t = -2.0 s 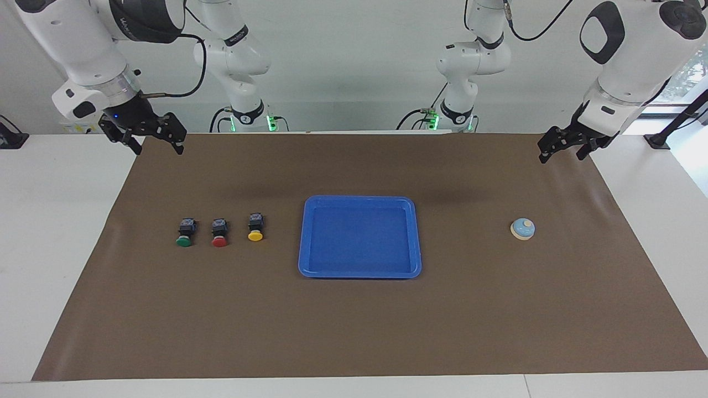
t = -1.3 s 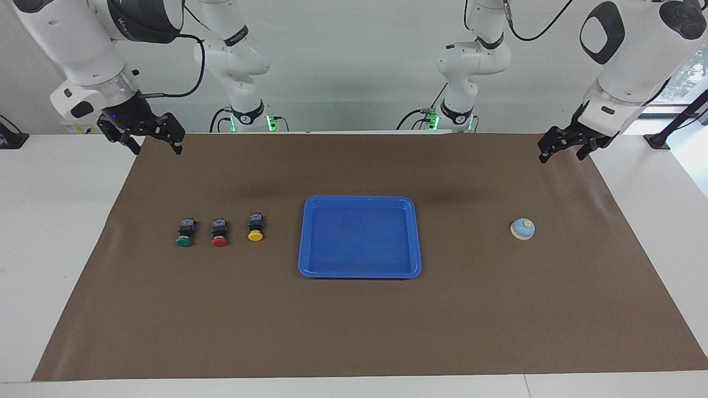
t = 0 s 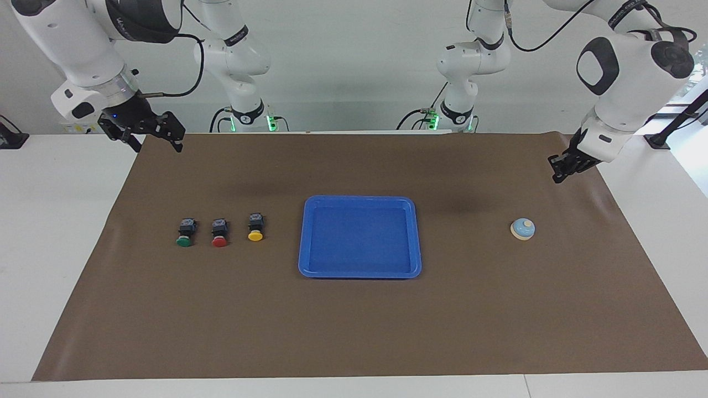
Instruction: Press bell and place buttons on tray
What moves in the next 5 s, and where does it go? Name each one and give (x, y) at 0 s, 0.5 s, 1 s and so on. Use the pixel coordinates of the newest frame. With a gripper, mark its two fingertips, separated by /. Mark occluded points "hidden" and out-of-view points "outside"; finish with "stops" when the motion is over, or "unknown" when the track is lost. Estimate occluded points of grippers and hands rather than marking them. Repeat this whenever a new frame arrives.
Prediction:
robot's left gripper: (560, 177)/(561, 177) (546, 197)/(546, 197) (537, 211)/(537, 211) (530, 221)/(531, 221) (529, 225)/(529, 225) (536, 218)/(536, 218) (537, 204)/(552, 202) (539, 182)/(571, 178) (540, 164)/(572, 160) (536, 162)/(569, 158) (531, 162)/(564, 158)
robot's right gripper: (139, 148)/(178, 149) (140, 149)/(179, 149) (142, 149)/(181, 149) (145, 148)/(182, 148) (145, 148)/(183, 148) (131, 163)/(168, 163) (129, 209)/(164, 207) (157, 230)/(189, 227) (166, 224)/(197, 221) (171, 226)/(197, 223) (177, 228)/(190, 227)

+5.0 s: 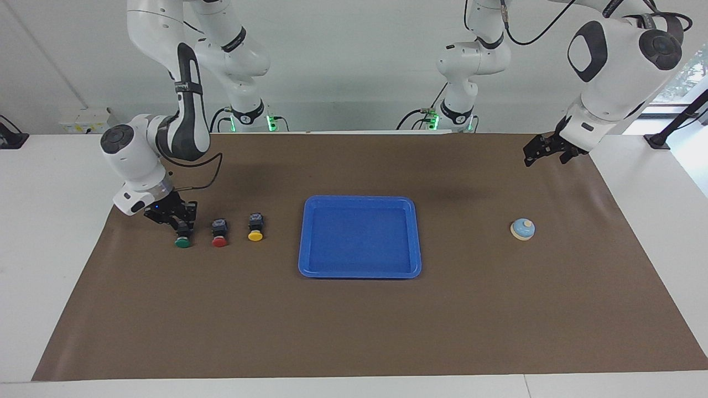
green push button: (184, 232) (185, 227) (286, 211) (316, 215) (322, 227) stops
red push button: (219, 232) (219, 232) (219, 232) (219, 232) (219, 232) (219, 232) (219, 232) (219, 232) (218, 232) (244, 227) (312, 222)
robot's right gripper: (177, 228)/(190, 227) (174, 220)/(188, 218) (277, 204)/(292, 203) (310, 210)/(323, 209) (316, 221)/(329, 221) (291, 216)/(321, 215) (216, 231)/(249, 227) (204, 232)/(230, 227) (211, 231)/(223, 229) (224, 225)/(238, 222) (333, 213)/(347, 211)

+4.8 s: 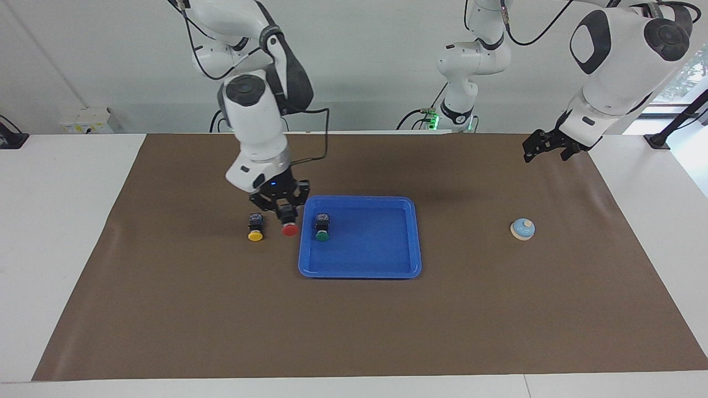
red push button: (289, 220) (361, 225) (365, 232) stops
yellow push button: (256, 227) (256, 227) (256, 227) (256, 227) (256, 227) (256, 227) (256, 227) (260, 225) (272, 227) (361, 224) (393, 221)
robot's right gripper: (303, 214)/(317, 212) (358, 222)/(371, 221) (356, 230)/(369, 229) (329, 221)/(361, 220) (259, 230)/(291, 228) (233, 229)/(262, 225) (243, 222)/(272, 217) (257, 218)/(269, 216) (284, 217)/(298, 215) (362, 214)/(375, 212) (387, 214)/(400, 212)

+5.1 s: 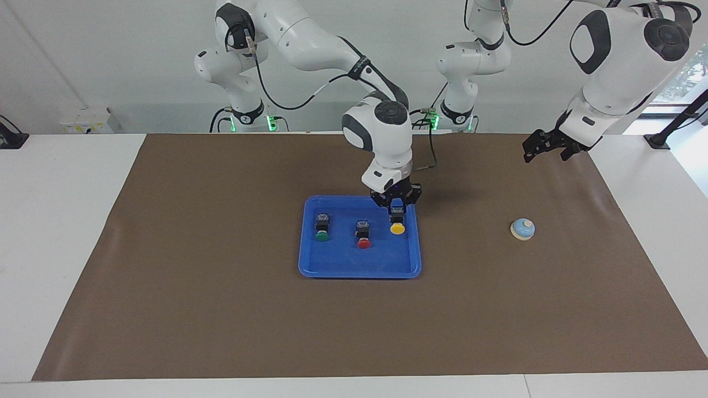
robot's right gripper: (392, 213)/(405, 211) (391, 218)/(403, 217) (384, 219)/(409, 217) (365, 216)/(397, 216) (276, 192)/(312, 191) (209, 176)/(247, 172) (166, 157)/(205, 156) (147, 146)/(188, 146) (140, 153)/(181, 153) stops

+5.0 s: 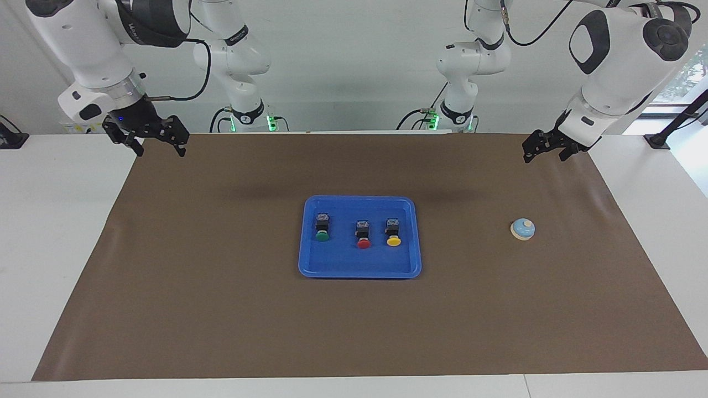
robot's left gripper: (530, 158)/(563, 156) (544, 173)/(548, 173) (535, 207)/(535, 207) (535, 222)/(535, 222) (533, 225)/(533, 224) (532, 227)/(532, 227) (534, 221)/(535, 221) (544, 191)/(563, 188) (534, 159)/(566, 155) (526, 160)/(559, 157) (526, 165)/(559, 163)

